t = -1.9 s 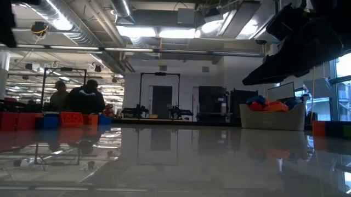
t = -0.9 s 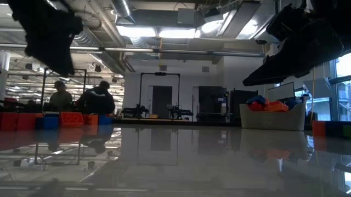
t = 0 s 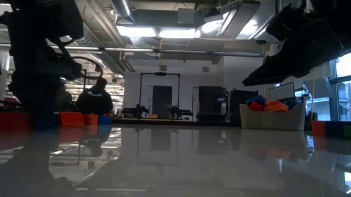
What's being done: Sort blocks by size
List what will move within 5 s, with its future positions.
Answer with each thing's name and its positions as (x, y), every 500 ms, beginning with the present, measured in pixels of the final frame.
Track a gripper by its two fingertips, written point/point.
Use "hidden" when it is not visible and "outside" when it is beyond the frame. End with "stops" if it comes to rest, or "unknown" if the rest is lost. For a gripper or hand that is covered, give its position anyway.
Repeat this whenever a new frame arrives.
robot's left gripper: (44, 122)/(50, 122) (49, 129)/(55, 128) (52, 130)/(54, 130) (64, 96)/(65, 95) (1, 50)/outside outside outside outside (13, 55)/(18, 47) (31, 75)/(39, 76) (24, 104)/(30, 106)

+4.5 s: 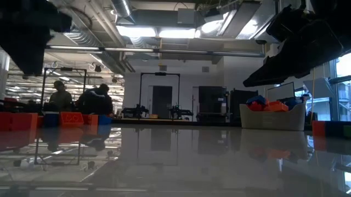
red block: (21, 121) (21, 121) (21, 121) (19, 121) (27, 117) (38, 85) (30, 45) hidden hidden hidden hidden
robot's left gripper: (31, 75)/(39, 76) (24, 104)/(30, 106) (19, 116)/(25, 119) (18, 130)/(22, 132) (22, 129)/(25, 130) (54, 100)/(57, 98) (10, 46)/(8, 35) outside outside outside outside

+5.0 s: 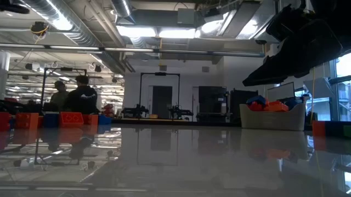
blue block: (51, 120) (51, 120) (51, 120) (51, 120) (51, 120) (51, 120) (51, 120) (59, 120) stops
robot's left gripper: outside outside (25, 72)/(33, 62) (34, 92)/(47, 91) (31, 100)/(46, 100) (25, 110)/(39, 114) (25, 112)/(39, 116) (29, 122)/(42, 127) (28, 123)/(37, 128) (33, 123)/(36, 126) (50, 87)/(54, 87)

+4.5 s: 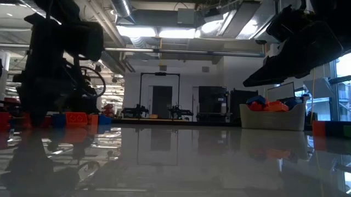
robot's left gripper: (33, 123)/(36, 126) (50, 87)/(54, 87) (13, 52)/(15, 46) outside outside outside (29, 63)/(33, 55) (49, 85)/(57, 87) (60, 102)/(68, 104) (59, 113)/(66, 116) (54, 124)/(61, 127)

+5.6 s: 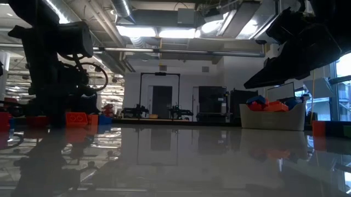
blue block: (59, 120) (65, 109) (53, 71) (18, 53) hidden hidden hidden hidden hidden hidden hidden
robot's left gripper: (58, 124)/(62, 127) (65, 115)/(68, 116) (62, 76)/(63, 72) outside outside outside (3, 60)/(3, 50) (41, 70)/(49, 69) (39, 93)/(46, 97) (33, 109)/(43, 114) (34, 124)/(44, 128)

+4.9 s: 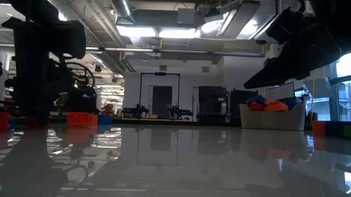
small red block: (37, 121) (38, 121) (49, 114) (52, 78) hidden hidden hidden hidden hidden hidden hidden
robot's left gripper: (34, 121)/(43, 126) (37, 127)/(42, 129) (49, 117)/(53, 118) (49, 77)/(51, 74) outside outside outside (55, 27)/(49, 9) (118, 22)/(115, 11) (138, 46)/(137, 36) (135, 53)/(133, 44)
robot's right gripper: (250, 82)/(245, 87) (250, 82)/(245, 87) (250, 83)/(245, 87) (250, 82)/(245, 87) (250, 82)/(245, 87) (250, 82)/(245, 87) (250, 82)/(245, 87) (249, 81)/(245, 85) (269, 83)/(272, 82) (303, 104)/(305, 103) (317, 123)/(318, 120)

